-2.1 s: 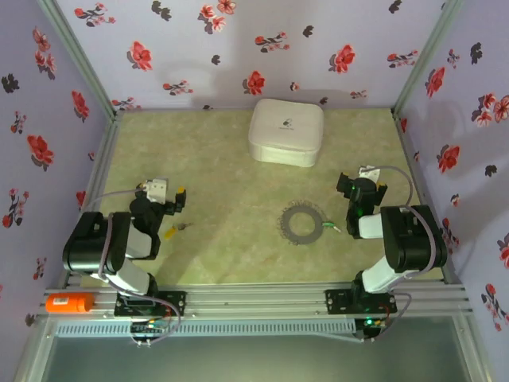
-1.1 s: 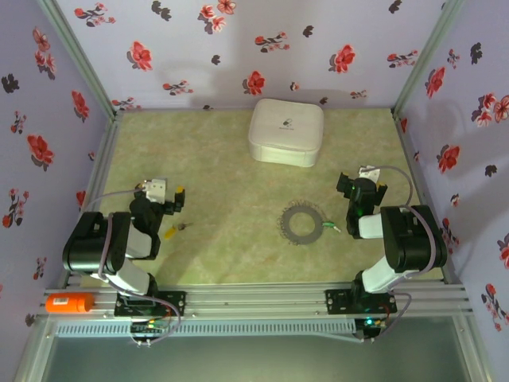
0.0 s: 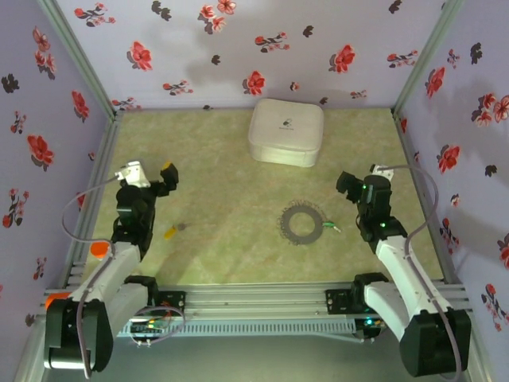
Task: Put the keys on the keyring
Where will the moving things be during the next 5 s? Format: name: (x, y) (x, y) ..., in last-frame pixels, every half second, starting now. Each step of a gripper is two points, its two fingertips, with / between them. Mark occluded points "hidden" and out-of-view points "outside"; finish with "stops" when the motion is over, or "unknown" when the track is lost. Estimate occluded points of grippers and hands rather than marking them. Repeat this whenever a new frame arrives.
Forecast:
metal keyring disc: (301, 223) (301, 223) (301, 223) (301, 223) (301, 223) (301, 223) (301, 223) (302, 222) (302, 220) (297, 219) (282, 231)
robot's left gripper: (140, 168)/(168, 162) (172, 178)/(197, 174) (232, 206)/(259, 213) (237, 212)/(264, 215) (233, 214)/(260, 216) (233, 214)/(260, 215) (233, 214)/(260, 215) (233, 214)/(260, 216) (233, 213)/(260, 214) (228, 194)/(252, 203) (236, 186)/(245, 195)
robot's right gripper: (348, 175)/(374, 186) (325, 199)/(345, 206) (312, 228)/(323, 231) (304, 243)/(314, 249) (301, 243)/(307, 247) (299, 243)/(305, 247) (301, 242)/(304, 245) (302, 244)/(304, 245) (306, 239)/(307, 240) (303, 221)/(304, 221) (292, 213)/(293, 213)

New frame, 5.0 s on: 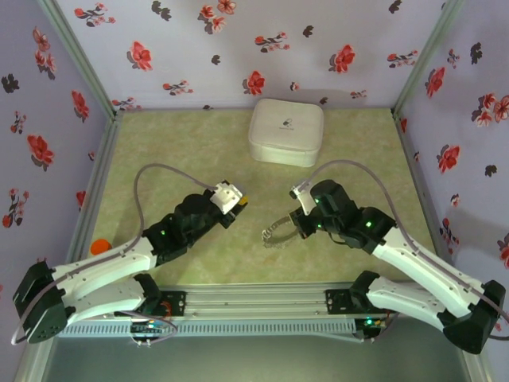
metal keyring disc: (282, 231) (271, 234) (266, 243) (264, 249) (263, 249) (263, 250) (263, 250) (262, 248) stops
robot's left gripper: (236, 186)/(245, 195) (252, 197)/(255, 203) (262, 224)/(263, 231) (266, 234)/(266, 241) (266, 238)/(266, 240) (265, 238)/(265, 239) (264, 237)/(264, 238) (260, 237)/(260, 237) stops
robot's right gripper: (292, 213)/(293, 213) (280, 215)/(280, 214) (269, 229)/(269, 229) (267, 234)/(267, 233) (267, 239)/(267, 238) (277, 235)/(281, 219) (281, 226)/(290, 210) (280, 225)/(292, 212) (278, 242)/(284, 225) (270, 249)/(273, 234) (264, 256)/(265, 243)

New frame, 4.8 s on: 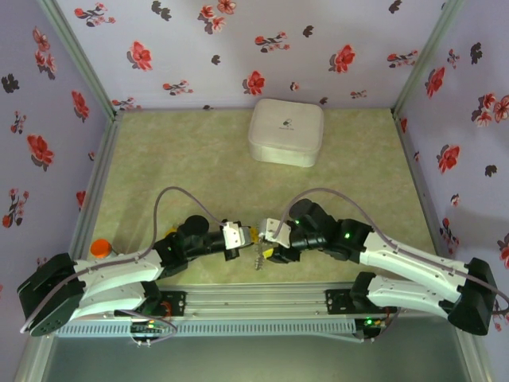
metal keyring disc: (259, 247) (260, 247) (260, 247) (261, 251) (260, 254) (259, 255) (252, 243) (239, 223) (188, 193) (151, 177) (146, 172)
robot's left gripper: (260, 235)/(260, 236) (260, 233)/(260, 233) (259, 237)/(259, 238) (259, 243)/(259, 244) (259, 244)/(259, 244) (259, 243)/(259, 245) (258, 244)/(258, 245) (241, 214)/(241, 215) (172, 169)/(173, 169) (132, 163)/(133, 163) (130, 161)/(130, 161)
robot's right gripper: (265, 253)/(267, 239) (263, 260)/(263, 247) (272, 234)/(276, 224) (264, 245)/(266, 236) (262, 245)/(262, 242) (261, 244)/(261, 243) (261, 245)/(261, 244) (269, 223)/(280, 201) (247, 216)/(261, 200) (192, 231)/(201, 213) (172, 233)/(182, 215)

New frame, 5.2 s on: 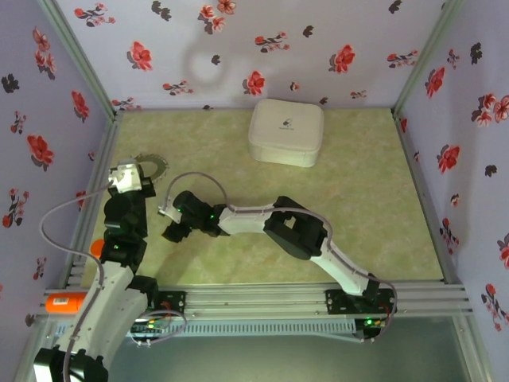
metal keyring disc: (148, 169) (151, 175) (162, 177) (183, 183) (207, 193) (212, 197) (213, 198) (212, 200) (214, 202) stops
key with yellow tag: (177, 230) hidden hidden hidden (266, 257) stops
robot's left gripper: (131, 161)/(132, 161) (134, 163)/(135, 162) (142, 162)/(143, 162) (171, 168)/(172, 168) (197, 179)/(198, 180) (203, 184)/(203, 185) (206, 187)/(206, 188) stops
robot's right gripper: (165, 232)/(175, 214) (173, 232)/(178, 222) (214, 249)/(217, 240) (255, 259)/(260, 248) (254, 239)/(266, 232) (269, 242)/(282, 242) (268, 252)/(279, 259) (265, 251)/(272, 258) (266, 254)/(271, 258) (268, 256)/(269, 258) (269, 257)/(271, 259)

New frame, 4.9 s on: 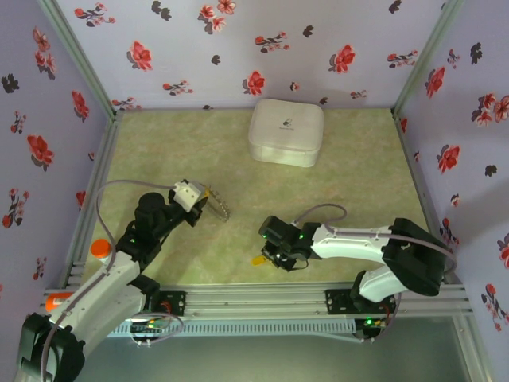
metal keyring disc: (216, 204) (216, 204) (226, 214) (235, 225) (241, 233) stops
key with yellow tag: (266, 257) (265, 257) (264, 244) (264, 231) (254, 227) (245, 228) (242, 227) (243, 226) (245, 225) (244, 226) (244, 229)
robot's left gripper: (207, 190)/(208, 191) (208, 191)/(209, 192) (215, 197)/(216, 197) (235, 213)/(235, 213) (237, 221)/(237, 221) (238, 225)/(238, 225) stops
robot's right gripper: (268, 257)/(270, 259) (269, 257)/(269, 257) (273, 233)/(274, 233) (273, 219)/(274, 219) (254, 222)/(254, 222) (246, 227)/(246, 226) (244, 223)/(244, 222) (246, 221)/(246, 221) (247, 222)/(248, 222) (246, 225)/(246, 224) (247, 225)/(255, 219)

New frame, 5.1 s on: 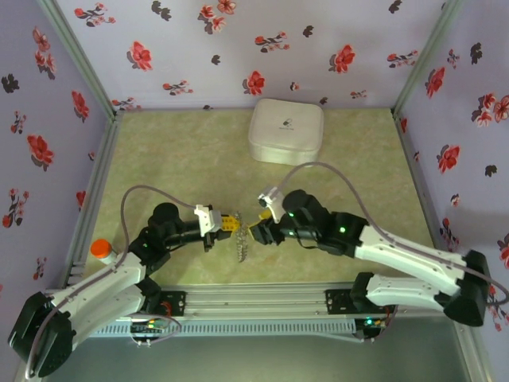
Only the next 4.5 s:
robot's right gripper: (251, 226)/(261, 217) (257, 234)/(263, 222) (248, 231)/(251, 223) (250, 231)/(252, 226) (250, 229)/(250, 228) (249, 231)/(250, 229) (247, 231)/(249, 224) (245, 232)/(246, 229) (251, 230)/(251, 229) (246, 233)/(246, 233)

